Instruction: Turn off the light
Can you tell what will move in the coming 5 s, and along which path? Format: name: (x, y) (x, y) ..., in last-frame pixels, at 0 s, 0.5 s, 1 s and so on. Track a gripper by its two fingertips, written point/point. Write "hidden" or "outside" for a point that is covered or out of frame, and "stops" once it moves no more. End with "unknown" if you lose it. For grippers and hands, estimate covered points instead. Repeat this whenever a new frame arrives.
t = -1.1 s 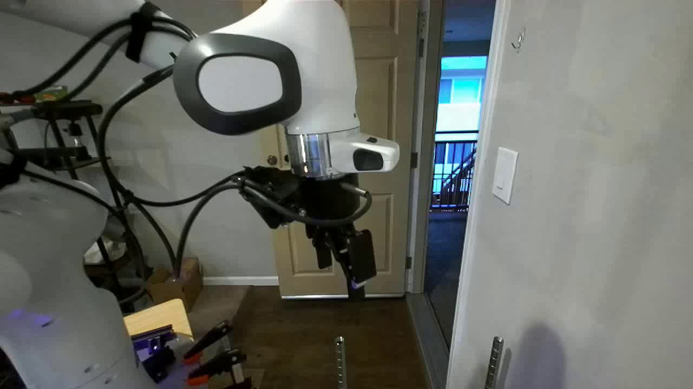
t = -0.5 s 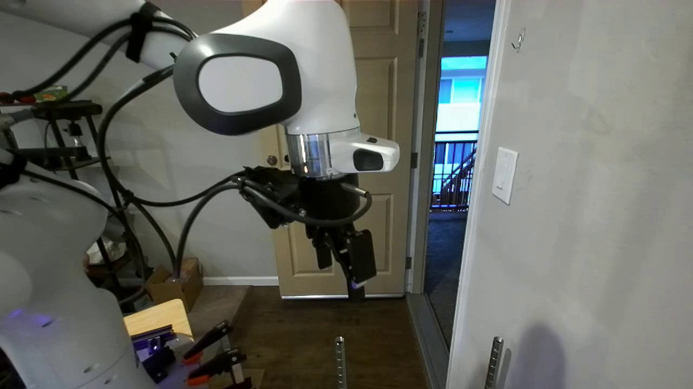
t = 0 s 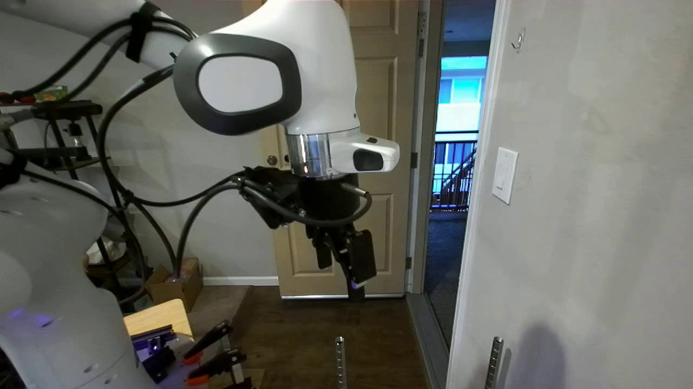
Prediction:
gripper: (356, 299)/(327, 269) (365, 280)/(339, 261) (385, 246)/(374, 244) (421, 236)/(420, 236) (450, 216)/(448, 215) (458, 204)/(456, 204) (470, 191)/(469, 190) (482, 197)/(481, 197) (490, 187)/(489, 187) (493, 193)/(492, 192) (501, 187)/(499, 186)

